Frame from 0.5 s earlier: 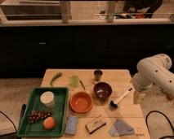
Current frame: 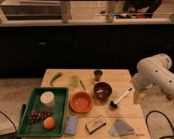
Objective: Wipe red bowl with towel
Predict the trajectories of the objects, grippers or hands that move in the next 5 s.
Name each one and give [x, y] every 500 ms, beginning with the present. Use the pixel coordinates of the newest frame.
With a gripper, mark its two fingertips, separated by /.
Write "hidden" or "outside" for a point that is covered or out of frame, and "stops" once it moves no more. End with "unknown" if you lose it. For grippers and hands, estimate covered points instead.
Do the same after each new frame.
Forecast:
robot's right gripper: [136, 101]/[131, 82] [136, 101]/[131, 82] [136, 101]/[131, 82] [136, 109]/[130, 89] [135, 116]/[129, 95] [133, 122]/[127, 101] [131, 130]/[125, 108] [130, 135]/[123, 113] [130, 137]/[123, 115] [130, 137]/[123, 116] outside/[123, 117]

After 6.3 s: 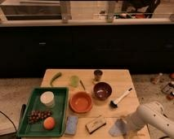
blue-gray towel: [122, 128] [121, 128] [120, 128] [118, 127] [117, 126] [116, 126] [115, 125] [113, 124] [110, 122] [107, 121] [104, 119]
robot's right gripper: [128, 137]/[121, 116] [126, 135]/[121, 120] [125, 129]/[124, 126] [124, 128]/[124, 127] [124, 127]/[124, 125] [124, 125]/[123, 124] [122, 123]/[121, 121] [119, 121]/[118, 120] [116, 120]/[115, 118] [112, 118]/[112, 117] [108, 116]/[107, 115]

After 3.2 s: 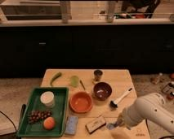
blue-gray towel: [115, 125] [112, 123] [109, 122] [106, 120] [103, 118] [100, 117] [97, 115] [94, 114] [91, 112] [88, 110] [85, 109]
robot's right gripper: [120, 122]/[120, 120] [117, 120]/[117, 119] [114, 119]/[114, 118] [110, 117]/[110, 116] [107, 116]/[106, 114] [102, 114]/[101, 113] [98, 112]/[98, 111] [95, 110]/[94, 109] [93, 108]/[92, 107] [91, 107]/[90, 105] [90, 105]/[89, 104]

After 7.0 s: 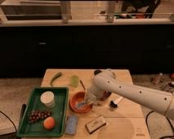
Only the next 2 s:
blue-gray towel: [82, 105] [80, 105] [81, 102] [73, 100] [68, 101]
robot's right gripper: [86, 101]/[86, 100] [86, 101]/[85, 100] [86, 99]/[85, 98] [79, 96]/[78, 95] [72, 95]/[72, 94]

